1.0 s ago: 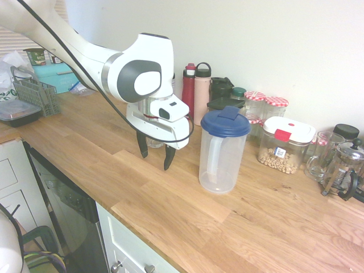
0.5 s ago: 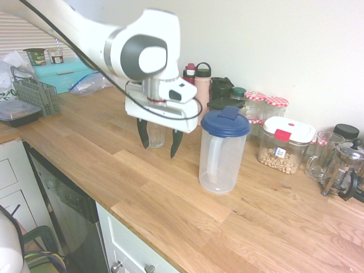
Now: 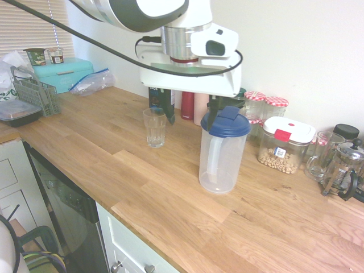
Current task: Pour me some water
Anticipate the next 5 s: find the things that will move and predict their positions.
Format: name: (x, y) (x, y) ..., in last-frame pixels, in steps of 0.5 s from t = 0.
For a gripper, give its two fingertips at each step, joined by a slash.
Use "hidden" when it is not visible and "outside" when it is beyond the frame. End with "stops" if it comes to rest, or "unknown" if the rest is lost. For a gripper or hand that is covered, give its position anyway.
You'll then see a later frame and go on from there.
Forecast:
clear plastic pitcher with blue lid: (222, 150) (222, 150) (222, 150) (222, 150) (222, 144) (222, 137) (213, 127) (184, 111) (169, 104) (168, 108) (173, 115)
gripper: (209, 126)/(176, 120) (233, 146)/(200, 139) (232, 150)/(200, 144) (227, 148)/(204, 144) (221, 149)/(213, 147) (221, 149)/(217, 148) (224, 111)/(218, 111) (191, 83)/(186, 84) (171, 76)/(168, 78) (173, 80)/(170, 81) (174, 85)/(171, 87)

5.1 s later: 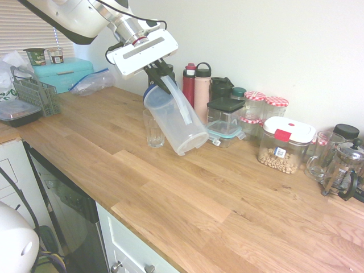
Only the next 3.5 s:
clear plastic pitcher with blue lid: (175, 117) (174, 112) (181, 101) (199, 98) (211, 115) (223, 132) (231, 144) (235, 150)
gripper: (173, 84)/(170, 86) (173, 84)/(170, 85) (181, 68)/(178, 70) (212, 71)/(207, 72) (218, 118)/(213, 118) (224, 133)/(220, 132) (224, 143)/(220, 142) (228, 150)/(224, 149)

